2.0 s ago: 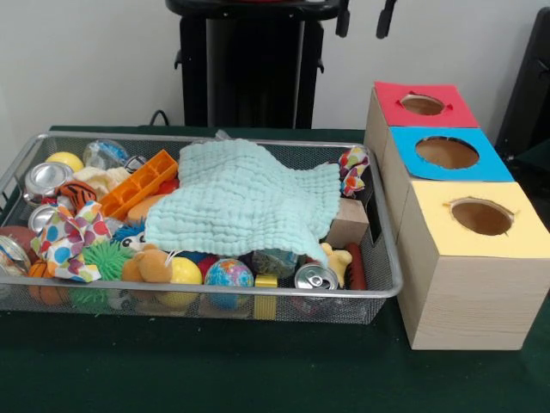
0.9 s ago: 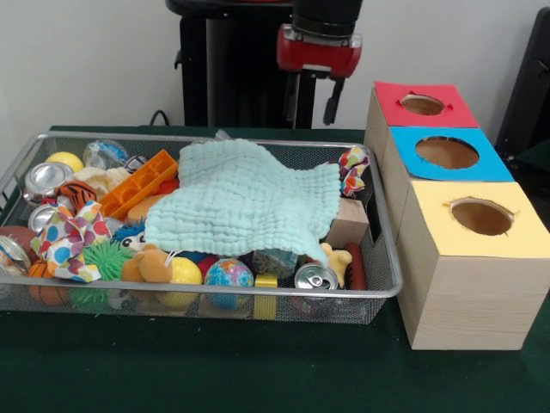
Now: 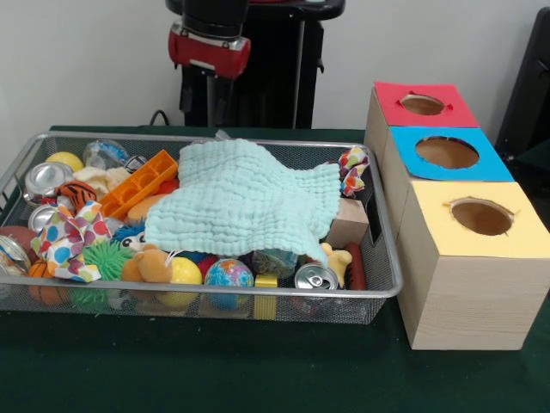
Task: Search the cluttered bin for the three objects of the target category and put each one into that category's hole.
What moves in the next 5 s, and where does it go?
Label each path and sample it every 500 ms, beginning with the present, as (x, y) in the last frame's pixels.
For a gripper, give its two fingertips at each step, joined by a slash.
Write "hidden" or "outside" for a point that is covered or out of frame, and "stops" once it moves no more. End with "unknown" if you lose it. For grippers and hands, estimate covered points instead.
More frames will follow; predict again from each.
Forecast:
gripper: (216, 118)/(189, 111) (193, 122)/(169, 113) (183, 118)/(160, 110) (164, 114)/(143, 105) (165, 119)/(144, 110) (170, 124)/(150, 116) (169, 131)/(148, 123) (150, 134)/(129, 126) (124, 140)/(104, 131) (111, 152)/(92, 143) (113, 161)/(94, 152)

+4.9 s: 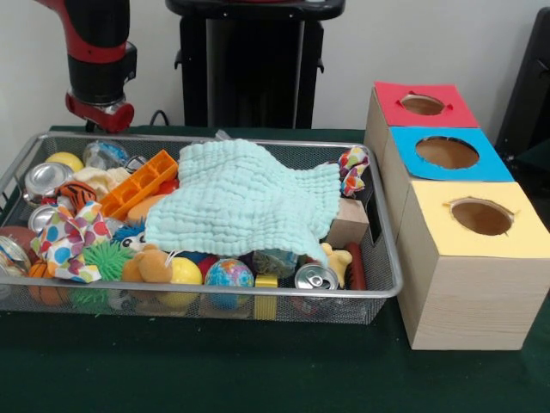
gripper: (111, 160)/(92, 151) (114, 160)/(95, 151) (119, 143)/(98, 134) (114, 124)/(93, 116) (93, 128)/(70, 118) (78, 146)/(54, 136) (80, 174)/(54, 164) (87, 181)/(62, 172) (91, 174)/(65, 165) (102, 154)/(77, 144) (120, 152)/(97, 144)

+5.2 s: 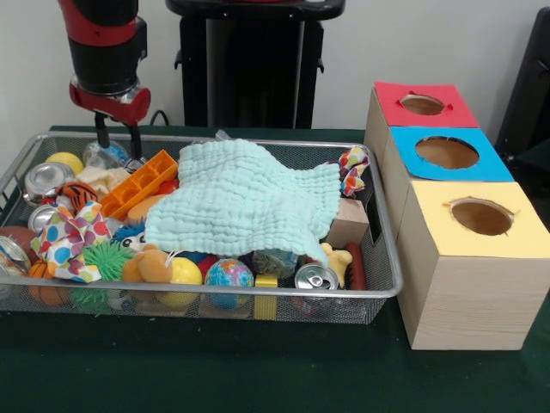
crushed clear plastic bottle with blue label: (106, 157) (107, 158) (107, 157) (106, 158) (105, 159) (103, 160) (101, 164) (98, 169) (100, 169) (106, 166) (109, 165)
gripper: (128, 155)/(104, 147) (134, 154)/(110, 146) (127, 146)/(103, 137) (115, 140)/(92, 130) (112, 150)/(89, 140) (109, 158)/(86, 148) (106, 161)/(82, 152) (101, 184)/(78, 174) (105, 188)/(82, 178) (110, 182)/(86, 172) (115, 170)/(103, 165)

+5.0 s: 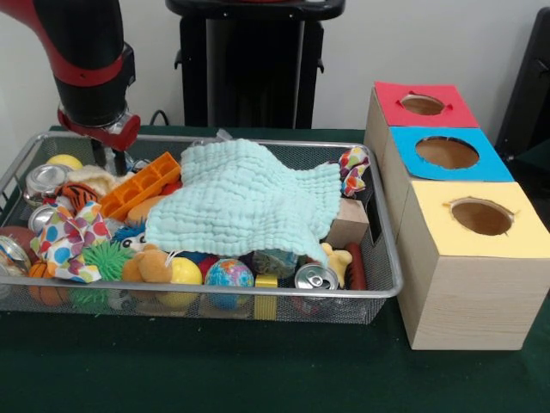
gripper: (115, 170)/(103, 165) (120, 175)/(120, 175) (129, 195)/(128, 194) (128, 195)/(121, 192) (128, 184)/(117, 180) (110, 143)/(102, 140) (98, 135)/(98, 135) (116, 137)/(114, 137) (133, 142)/(109, 134) (129, 152)/(104, 144) (131, 157)/(107, 150)

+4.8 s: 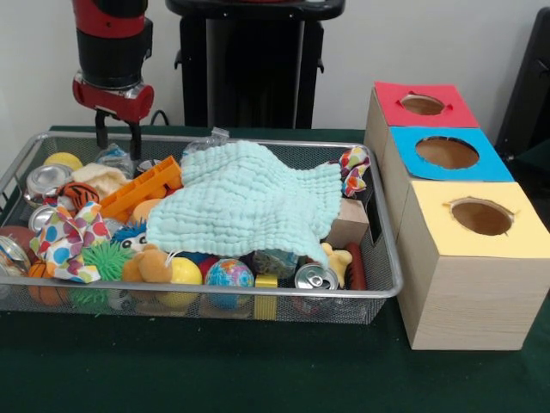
gripper: (128, 156)/(104, 148) (137, 160)/(113, 152) (138, 158)/(114, 150) (138, 151)/(113, 143) (128, 145)/(104, 136) (118, 152)/(94, 142) (110, 158)/(87, 149) (117, 168)/(93, 160) (115, 172)/(92, 164) stops

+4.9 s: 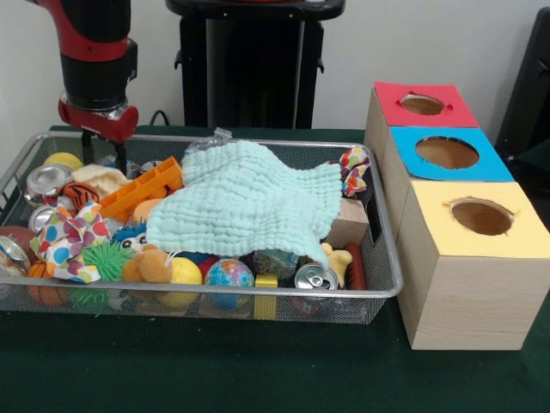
crushed clear plastic bottle with blue label: (117, 170) (119, 172) (121, 172) (126, 169) (127, 166) (124, 169) (122, 173) (119, 163) (123, 132) (131, 112) (172, 101)
gripper: (115, 174)/(91, 166) (112, 182)/(89, 173) (116, 192)/(96, 181) (127, 181)/(108, 168) (143, 171)/(124, 159) (131, 171)/(121, 164) (122, 174)/(115, 169) (126, 167)/(119, 162) (133, 123)/(126, 118) (129, 104)/(121, 100) (174, 92)/(164, 89)

